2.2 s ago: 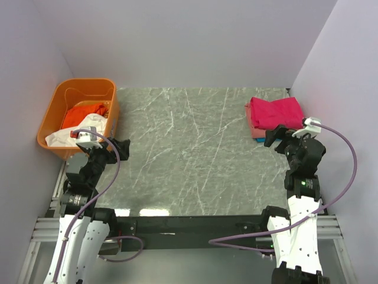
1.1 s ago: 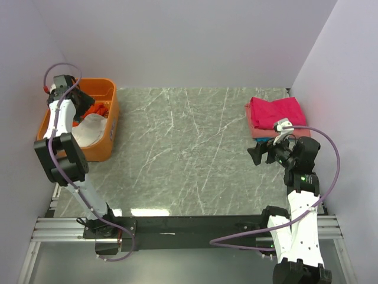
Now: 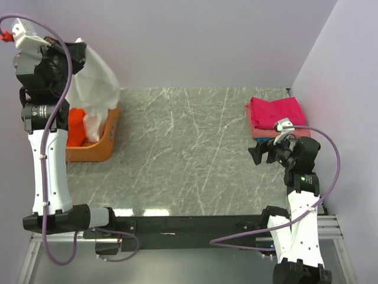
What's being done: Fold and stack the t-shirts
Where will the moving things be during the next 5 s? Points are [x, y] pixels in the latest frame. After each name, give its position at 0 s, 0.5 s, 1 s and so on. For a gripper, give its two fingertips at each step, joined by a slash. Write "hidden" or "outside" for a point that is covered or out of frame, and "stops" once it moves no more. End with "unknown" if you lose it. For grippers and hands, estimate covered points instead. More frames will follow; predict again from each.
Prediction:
white t-shirt with red Coca-Cola print: [92, 89] [140, 81] [163, 135] [181, 179] [181, 179] [181, 179] [181, 178] [184, 175] [186, 174] [188, 172] [190, 169]
robot's left gripper: [83, 45]/[83, 45] [100, 18]/[100, 18] [178, 114]/[179, 114] [134, 114]/[155, 116] [107, 144]/[128, 142] [93, 145]/[115, 140] [97, 145]/[119, 140] [138, 153]/[154, 152] [165, 148]/[179, 150] [181, 141]/[192, 153] [188, 144]/[189, 144]
robot's right gripper: [249, 148]/[267, 140] [250, 147]/[269, 140] [251, 147]/[270, 139] [223, 177]/[229, 158] [173, 188]/[171, 168] [163, 185]/[165, 171] [169, 169]/[169, 169] [231, 126]/[231, 126] [240, 137]/[240, 137] stops

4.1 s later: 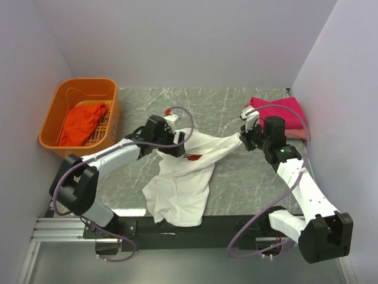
white t-shirt with red Coca-Cola print: [186, 175] [188, 172] [190, 169] [199, 156] [219, 129] [229, 116] [188, 173] [191, 182] [187, 183] stops
robot's left gripper: [170, 146]/[185, 152] [180, 142]/[191, 155] [189, 142]/[189, 142] [182, 98]/[182, 98] [181, 77]/[181, 77] [164, 110]/[164, 110] [130, 153]/[130, 153] [121, 159]/[136, 154] [122, 178]/[134, 167] [124, 176]/[140, 169] [138, 158]/[158, 157]
robot's right gripper: [240, 136]/[240, 136] [241, 136]/[241, 136] [242, 136]/[242, 136] [254, 99]/[254, 99] [304, 43]/[304, 43] [269, 12]/[269, 12] [148, 101]/[148, 99] [210, 112]/[219, 97] [230, 160]/[234, 148] [233, 176]/[233, 164] [233, 175]/[234, 166]

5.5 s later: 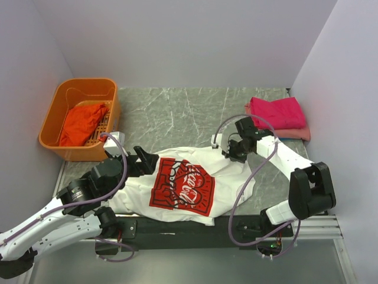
white t-shirt with red Coca-Cola print: [185, 183] [191, 173] [192, 175] [192, 175] [192, 175] [200, 169] [204, 167] [204, 167] [204, 167] [203, 167] [201, 164]
robot's left gripper: [138, 157]/[157, 156] [136, 155]/[155, 154] [142, 155]/[162, 154] [151, 159]/[171, 159] [150, 159]/[169, 159] [146, 154]/[164, 152] [144, 164]/[160, 157] [141, 165]/[157, 160] [143, 167]/[156, 164] [156, 181]/[170, 177] [163, 197]/[172, 196]
robot's right gripper: [231, 160]/[231, 160] [212, 84]/[224, 74] [231, 134]/[240, 124] [239, 164]/[246, 159] [242, 167]/[244, 165] [263, 141]/[266, 140] [253, 156]/[259, 151] [255, 146]/[261, 142] [252, 170]/[255, 163] [243, 192]/[243, 183] [234, 164]/[234, 164]

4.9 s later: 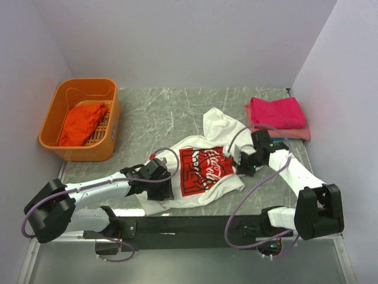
white t-shirt with red Coca-Cola print: [202, 164] [193, 159] [194, 159] [194, 158] [197, 155] [205, 154] [204, 167] [200, 176] stops
robot's left gripper: [163, 199]/[173, 197] [148, 162]/[159, 158] [166, 183]/[178, 183] [167, 190]/[180, 191] [169, 184]/[169, 184] [157, 170]/[157, 170] [153, 200]/[163, 203] [145, 162]/[161, 158] [130, 167]/[144, 157] [130, 171]/[141, 163] [130, 169]/[142, 160]
robot's right gripper: [236, 172]/[236, 172] [209, 131]/[214, 124] [220, 158]/[224, 153] [216, 157]/[219, 155] [223, 153]/[223, 153] [272, 158]/[272, 158] [279, 184]/[283, 167] [233, 134]/[240, 125] [219, 115]/[226, 111] [220, 110]/[220, 110] [193, 101]/[207, 95]

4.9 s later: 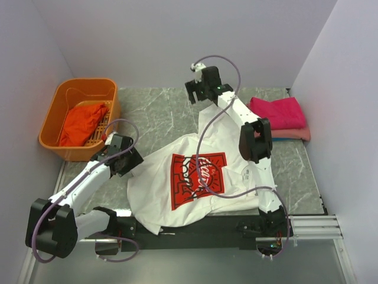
white t-shirt with red Coca-Cola print: [199, 175] [199, 175] [199, 175] [197, 177] [190, 184] [190, 183] [191, 181] [189, 181] [189, 185] stops
robot's left gripper: [130, 170]/[141, 161] [133, 168]/[145, 160] [133, 170]/[145, 162] [133, 170]/[145, 162] [133, 169]/[145, 161] [134, 168]/[146, 159] [134, 168]/[146, 159] [134, 167]/[146, 159] [133, 165]/[144, 157] [140, 163]/[149, 158] [160, 168]/[166, 166]
robot's right gripper: [191, 98]/[204, 91] [239, 115]/[248, 111] [227, 122]/[235, 118] [224, 124]/[224, 124] [180, 162]/[180, 162] [239, 119]/[239, 119] [187, 152]/[187, 152] [216, 132]/[216, 132] [197, 200]/[195, 189] [190, 189]/[188, 178] [187, 196]/[187, 195]

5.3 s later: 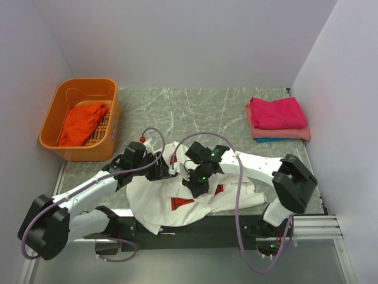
white t-shirt with red Coca-Cola print: [188, 186] [188, 186] [188, 186] [188, 186] [188, 186] [189, 185] [190, 183] [190, 180] [191, 179] [189, 178] [186, 172]
robot's left gripper: [169, 177]/[175, 175] [176, 182]/[182, 180] [162, 168]/[172, 166] [143, 164]/[154, 160] [140, 164]/[151, 160] [139, 164]/[150, 160] [140, 162]/[152, 158] [134, 160]/[144, 154] [128, 167]/[137, 162] [133, 162]/[133, 162] [124, 115]/[124, 115]
robot's right gripper: [194, 197]/[194, 197] [199, 199]/[199, 199] [202, 201]/[201, 199] [188, 185]/[189, 177] [184, 185]/[187, 177] [184, 185]/[187, 178] [195, 154]/[195, 154] [235, 111]/[235, 111] [229, 110]/[229, 110] [228, 110]/[228, 110] [238, 87]/[238, 87]

